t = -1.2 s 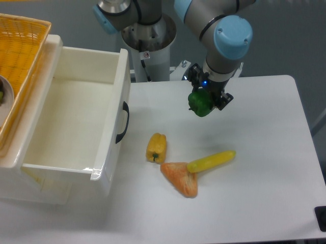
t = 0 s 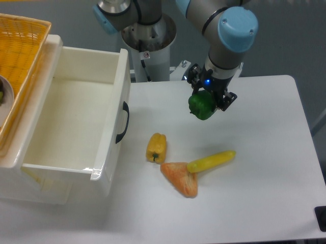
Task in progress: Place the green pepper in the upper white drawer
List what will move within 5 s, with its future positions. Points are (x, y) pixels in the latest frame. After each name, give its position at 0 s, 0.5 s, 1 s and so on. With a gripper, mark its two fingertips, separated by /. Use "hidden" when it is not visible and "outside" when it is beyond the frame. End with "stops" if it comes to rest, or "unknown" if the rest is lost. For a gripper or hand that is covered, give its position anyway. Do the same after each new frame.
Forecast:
green bell pepper: (202, 105) (195, 101) (177, 94) (154, 88) (128, 86) (105, 85) (91, 86) (85, 89) (80, 91) (78, 91) (77, 93)
gripper: (209, 108)/(198, 99) (202, 104)/(190, 96) (183, 94)/(169, 86) (159, 89)/(144, 82) (137, 88)/(120, 80) (109, 87)/(92, 78) (98, 88)/(81, 78) (92, 91)/(76, 81) (87, 94)/(72, 84) (85, 95)/(69, 84) (86, 95)/(68, 83)

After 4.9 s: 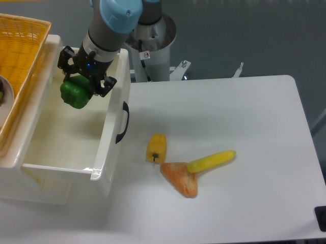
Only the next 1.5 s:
green bell pepper: (76, 92) (81, 102) (77, 127) (84, 122)
gripper: (85, 95)/(68, 83) (90, 96)/(65, 79) (92, 96)/(65, 78) (105, 93)/(75, 75)

